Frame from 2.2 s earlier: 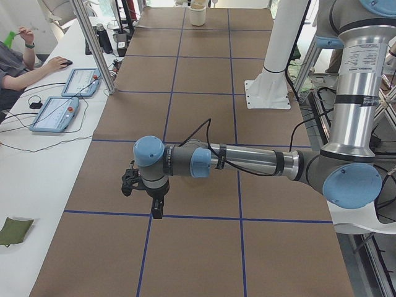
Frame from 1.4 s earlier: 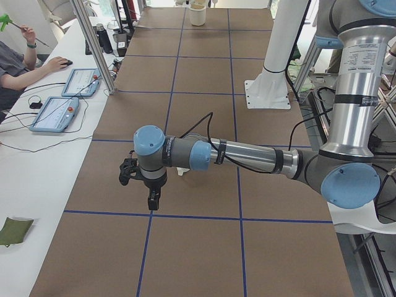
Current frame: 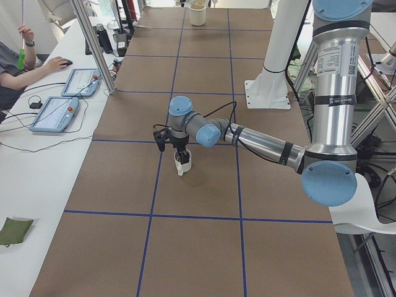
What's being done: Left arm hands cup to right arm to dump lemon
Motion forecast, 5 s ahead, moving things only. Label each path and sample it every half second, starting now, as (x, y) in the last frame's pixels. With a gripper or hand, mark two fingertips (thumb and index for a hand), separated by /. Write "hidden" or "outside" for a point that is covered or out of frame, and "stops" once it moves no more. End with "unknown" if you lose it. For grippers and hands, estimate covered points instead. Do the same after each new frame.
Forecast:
white cup: (183, 163) (183, 163) (183, 163) (183, 163) (183, 163) (179, 152) (172, 139) (158, 122) (156, 101) (162, 88) (172, 78)
robot's left gripper: (182, 163)/(176, 148) (190, 166)/(182, 152) (190, 168)/(183, 156) (188, 167)/(184, 160) (186, 166)/(185, 163) (186, 155)/(185, 154) (174, 139)/(174, 139) (160, 122)/(159, 122) (157, 100)/(157, 100) (166, 82)/(165, 81) (176, 71)/(176, 71)
robot's right gripper: (182, 7)/(181, 3) (182, 6)/(181, 3) (182, 6)/(181, 2) (182, 6)/(181, 2) (182, 5)/(180, 2) (180, 4)/(178, 0) (174, 7)/(171, 4) (166, 25)/(161, 20) (176, 49)/(169, 44) (188, 60)/(179, 56) (190, 66)/(181, 60)

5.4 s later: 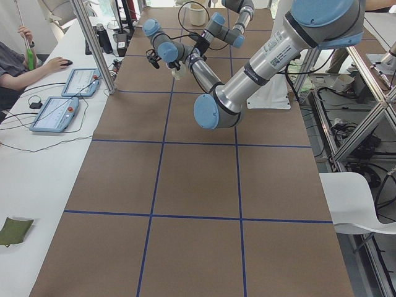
white cup: (178, 71) (179, 71) (180, 71) (181, 71) (182, 69) (184, 69) stops
robot's left gripper: (179, 70)/(178, 69) (180, 69)/(179, 69) (181, 71)/(181, 70) (182, 69)/(182, 69) (183, 68)/(183, 68) (185, 67)/(185, 67) (187, 67)/(187, 67) stops

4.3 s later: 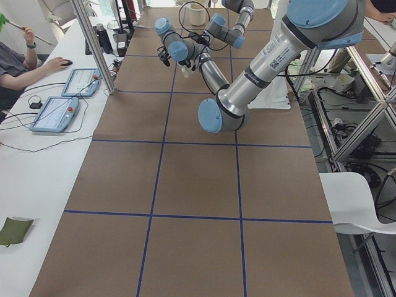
white cup: (186, 69) (186, 68) (186, 68) hidden hidden (181, 27) hidden hidden hidden hidden hidden
robot's left gripper: (190, 67)/(189, 67) (190, 67)/(190, 67) (192, 67)/(189, 64) (192, 67)/(185, 57) (182, 70)/(175, 59) (179, 75)/(171, 64) (174, 82)/(167, 71) (165, 87)/(161, 74) (159, 102)/(159, 89) (161, 111)/(164, 98) (162, 111)/(165, 98)
robot's right gripper: (190, 68)/(181, 61) (190, 68)/(181, 61) (189, 68)/(181, 61) (189, 67)/(181, 61) (184, 58)/(178, 52) (182, 40)/(180, 34) (189, 19)/(187, 15) (196, 7)/(195, 6) (199, 1)/(199, 3) stops

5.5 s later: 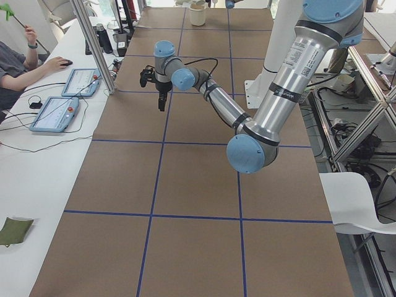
green-handled grabber stick: (25, 28) (26, 30) (27, 32) (27, 30) (27, 28) (27, 24) (26, 20) (29, 25) (30, 30) (29, 33) (28, 34)
robot's right gripper: outside/(201, 4) outside/(200, 2) outside/(198, 1) outside/(196, 1) outside/(195, 1) outside outside outside outside stops

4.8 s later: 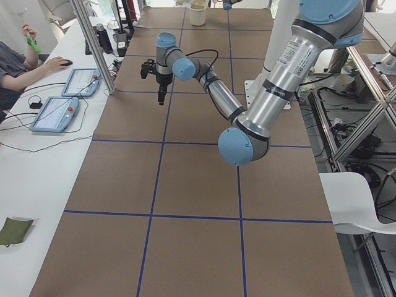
white cup: hidden hidden hidden hidden hidden hidden hidden hidden (169, 8) (161, 23) hidden
green-handled grabber stick: (28, 36) (28, 30) (27, 24) (28, 24) (28, 28) (28, 32) (27, 32) (27, 32) (25, 32) (24, 32) (24, 40)
hand on the left: (26, 32)/(24, 27) (26, 30)/(24, 26) (26, 29)/(25, 25) (27, 29)/(26, 26) (27, 31)/(26, 28) (26, 33)/(25, 29) (23, 33)/(22, 29) (20, 33)/(18, 29) (17, 33)/(15, 29) (15, 35)/(12, 30) (17, 41)/(17, 38)
robot's left gripper: (161, 105)/(165, 93) (161, 102)/(164, 90) (161, 102)/(164, 90) (161, 102)/(165, 90) (161, 102)/(165, 90) (162, 102)/(165, 90) (163, 101)/(166, 89) (163, 103)/(166, 91) (165, 105)/(168, 93) (169, 99)/(170, 87) (168, 86)/(166, 71)
robot's right gripper: outside outside outside outside outside outside/(199, 1) outside outside (171, 10)/(169, 5) (164, 31)/(161, 23) (166, 44)/(163, 35)

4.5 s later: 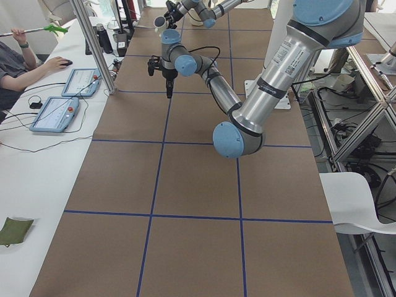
white cup: (161, 24) hidden hidden hidden hidden (176, 54) stops
green-handled grabber stick: (24, 32) (24, 41) (25, 49) (26, 57) (28, 59) stops
hand on the left: (15, 35)/(12, 30) (17, 41)/(17, 39) (19, 48)/(22, 47) (22, 55)/(27, 56) (28, 58)/(32, 60) (33, 61)/(37, 64) stops
robot's left gripper: (169, 98)/(170, 86) (168, 84)/(166, 70) (177, 68)/(172, 54) (178, 60)/(171, 46) (176, 58)/(170, 45) (182, 59)/(176, 46) (184, 59)/(179, 49) (183, 60)/(179, 51) stops
robot's right gripper: (164, 32)/(161, 24) (166, 44)/(164, 36) (175, 52)/(172, 42) (179, 56)/(176, 46) stops

